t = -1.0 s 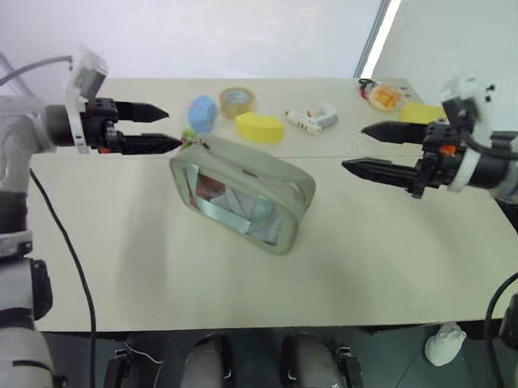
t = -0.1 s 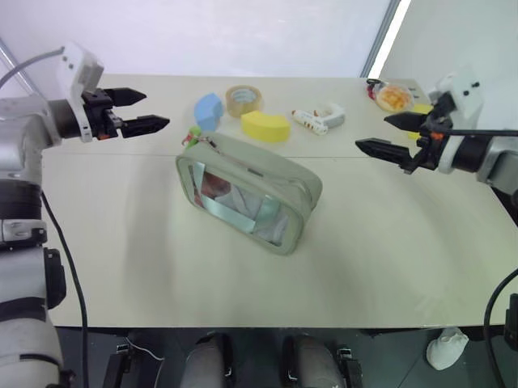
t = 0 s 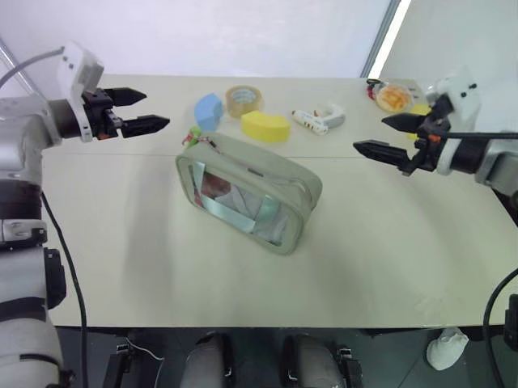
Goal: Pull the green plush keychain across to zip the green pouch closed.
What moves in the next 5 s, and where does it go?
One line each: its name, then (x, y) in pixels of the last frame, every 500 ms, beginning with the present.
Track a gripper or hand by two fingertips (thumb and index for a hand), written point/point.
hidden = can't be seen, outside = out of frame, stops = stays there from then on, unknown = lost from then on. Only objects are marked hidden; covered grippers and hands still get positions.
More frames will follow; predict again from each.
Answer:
green pouch: (249, 192) (249, 192) (256, 183) (243, 174) (245, 172) (245, 173) (246, 152) (252, 159) stops
green plush keychain: (193, 137) (196, 136) (197, 138) (172, 157) (174, 159) (176, 160) (183, 121) (186, 136) (187, 142) (187, 142) (187, 137)
left gripper: (146, 96)/(170, 120) (180, 120)/(189, 154) (188, 139)/(192, 177) (189, 138)/(195, 175) (189, 135)/(194, 173) (189, 134)/(195, 171) (187, 129)/(194, 167) (189, 128)/(196, 166) (180, 126)/(190, 161) (164, 123)/(179, 153) (163, 119)/(178, 143)
right gripper: (381, 120)/(353, 145) (274, 169)/(262, 207) (285, 158)/(283, 180) (267, 151)/(265, 172) (283, 154)/(280, 176) (286, 157)/(279, 176) (278, 142)/(272, 157) (283, 149)/(277, 165) (292, 152)/(285, 170) (304, 150)/(297, 168) (308, 154)/(302, 163)
human hand: outside outside outside outside (507, 154)/(514, 164) (510, 163)/(516, 172) (500, 158)/(508, 168) (507, 166)/(514, 176) (507, 167)/(514, 177) (502, 166)/(509, 176) (501, 166)/(508, 176)

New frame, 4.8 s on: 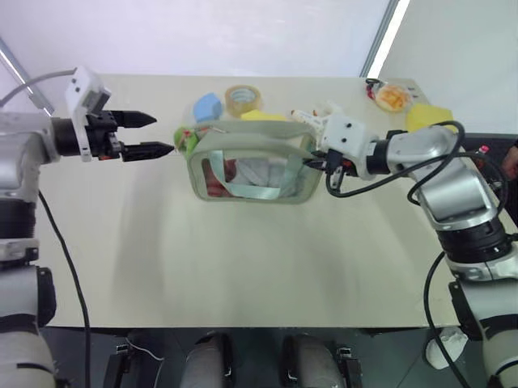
green plush keychain: (186, 141) (189, 132) (191, 124) (233, 122) (245, 124) (246, 124) (246, 124) (248, 124) (275, 105) (339, 146) (331, 188)
left gripper: (157, 120)/(175, 148) (172, 118)/(183, 135) (188, 116)/(190, 122) (225, 104)/(234, 119) (192, 134)/(201, 163) (192, 145)/(198, 164) (203, 150)/(206, 154) (206, 149)/(209, 154) (207, 149)/(210, 153) (211, 149)/(214, 154) (212, 150)/(215, 154)
right gripper: (309, 153)/(303, 163) (306, 156)/(302, 164) (303, 160)/(300, 164) (301, 157)/(298, 162) (301, 156)/(298, 160) (307, 145)/(302, 163) (309, 115)/(300, 148) (256, 112)/(247, 141) (283, 103)/(279, 114) (340, 145)/(338, 151) (331, 186)/(328, 191)
human hand: (503, 168)/(510, 179) (498, 162)/(506, 173) (493, 157)/(503, 167) (508, 171)/(514, 180) (499, 166)/(506, 176) outside outside (498, 165)/(506, 175) (511, 170)/(515, 179) outside outside

